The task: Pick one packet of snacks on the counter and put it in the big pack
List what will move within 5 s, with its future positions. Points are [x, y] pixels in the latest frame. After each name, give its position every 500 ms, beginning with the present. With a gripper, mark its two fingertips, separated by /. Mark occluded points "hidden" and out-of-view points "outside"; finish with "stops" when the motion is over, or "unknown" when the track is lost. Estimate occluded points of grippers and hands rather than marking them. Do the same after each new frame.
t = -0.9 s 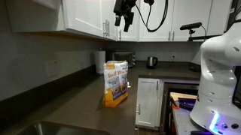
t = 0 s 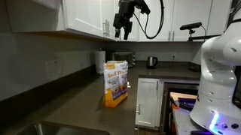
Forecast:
small purple and white snack packet: [124, 83] [124, 83] [124, 83] [124, 83] [124, 83] [124, 83] [124, 83] [124, 83] [124, 83] [124, 82] [124, 75]
gripper: [125, 40]/[117, 38] [128, 47]/[120, 47] [131, 53]/[123, 54] [131, 63]/[123, 65] [131, 73]/[123, 74] [131, 75]/[123, 77] [127, 77]/[120, 79] [129, 78]/[122, 81] [127, 81]/[123, 83] [125, 81]/[123, 82] [125, 75]/[125, 75]

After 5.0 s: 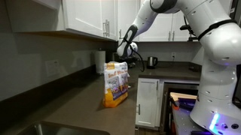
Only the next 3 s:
small purple and white snack packet: [124, 75] [127, 65] [129, 56] [124, 58] [119, 60] [114, 62] hidden
gripper: [125, 75]/[125, 75] [128, 65]/[128, 65] [130, 55]/[130, 55] [125, 49]/[125, 49] [119, 54]/[118, 54] [118, 60]/[116, 61] [123, 52]/[118, 54]

